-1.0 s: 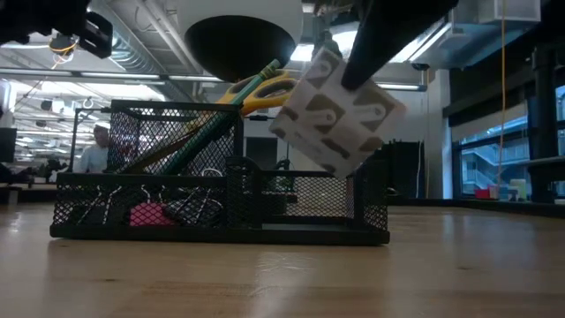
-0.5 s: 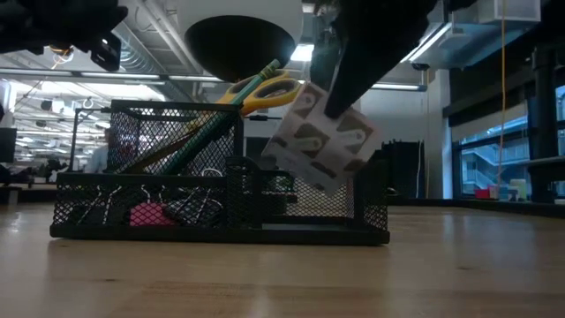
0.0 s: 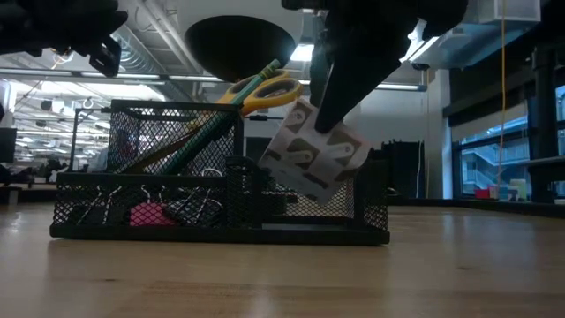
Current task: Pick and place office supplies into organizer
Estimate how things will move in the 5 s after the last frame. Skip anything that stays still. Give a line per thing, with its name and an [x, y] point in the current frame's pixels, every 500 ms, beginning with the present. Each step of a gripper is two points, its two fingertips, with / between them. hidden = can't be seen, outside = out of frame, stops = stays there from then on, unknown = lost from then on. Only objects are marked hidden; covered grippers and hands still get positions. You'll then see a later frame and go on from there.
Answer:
pink sticky note pad: [315, 151] [335, 188] [335, 187] [343, 202] [340, 207] [338, 212] stops
black mesh desk organizer: [215, 185] [255, 185] stops
yellow-handled scissors: [224, 115] [252, 121] stops
green pencil: [212, 126] [242, 130] stops
pink binder clip: [151, 212] [198, 213] stops
robot's left gripper: [126, 14]/[118, 5] [127, 10]/[119, 2] [127, 2]/outside [127, 2]/outside [127, 2]/outside [124, 4]/outside [121, 8]/[112, 0] [120, 10]/[111, 2] [131, 44]/[125, 38] [138, 62]/[132, 56] [138, 62]/[132, 56]
robot's right gripper: [320, 129]/[320, 129] [332, 178]/[332, 177] [329, 180]/[325, 176] [342, 169]/[337, 166] outside outside [416, 35]/[407, 44] [461, 50]/[450, 58] [466, 73]/[455, 79] stops

